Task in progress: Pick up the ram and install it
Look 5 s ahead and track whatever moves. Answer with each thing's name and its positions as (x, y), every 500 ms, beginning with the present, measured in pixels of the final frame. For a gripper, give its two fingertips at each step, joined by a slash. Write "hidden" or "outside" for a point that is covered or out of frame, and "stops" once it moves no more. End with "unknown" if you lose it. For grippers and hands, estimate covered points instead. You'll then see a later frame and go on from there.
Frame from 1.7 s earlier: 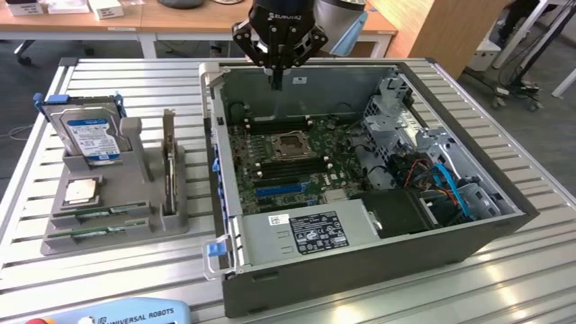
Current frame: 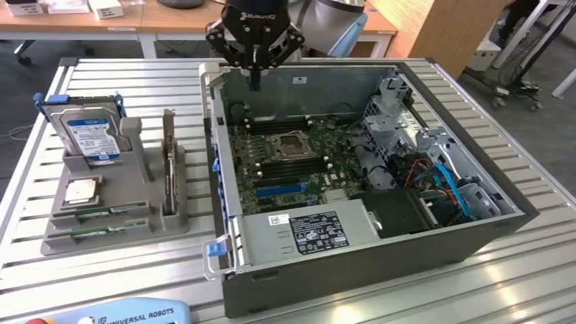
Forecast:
gripper: (257, 87)/(256, 87) (243, 88)/(243, 88) (235, 89)/(235, 89) (227, 89)/(227, 89) (219, 90)/(219, 90) (210, 90)/(210, 90) (201, 91)/(201, 91) (191, 91)/(191, 91) (180, 92)/(180, 92) (169, 93)/(168, 93) (155, 93)/(155, 93)

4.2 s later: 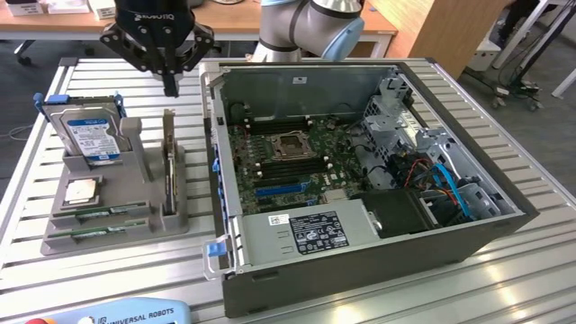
gripper: (176, 92)/(175, 92) (163, 93)/(163, 93) (150, 94)/(150, 94) (136, 94)/(136, 94) (125, 95)/(125, 95) (117, 96)/(117, 96) (106, 97)/(106, 97) (92, 97)/(92, 97) stops

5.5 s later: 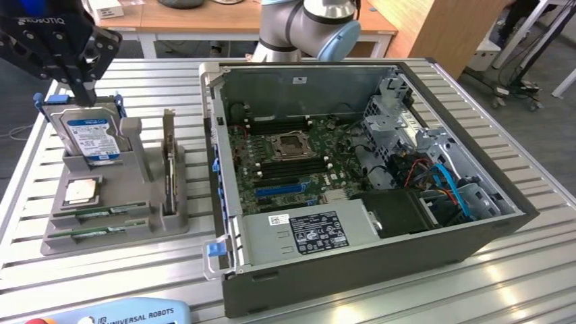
gripper: (89, 101)/(89, 101) (88, 104)/(88, 104) (87, 109)/(87, 109) (86, 113)/(86, 113) (85, 116)/(85, 116) stops

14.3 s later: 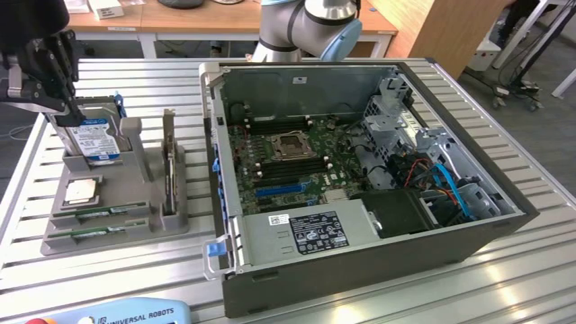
gripper: (72, 122)/(72, 122) (72, 122)/(72, 123) (72, 122)/(72, 123) (73, 121)/(71, 124) (74, 117)/(70, 128) (74, 119)/(69, 130) (72, 124)/(68, 136) (71, 129)/(66, 141) (70, 133)/(65, 146) stops

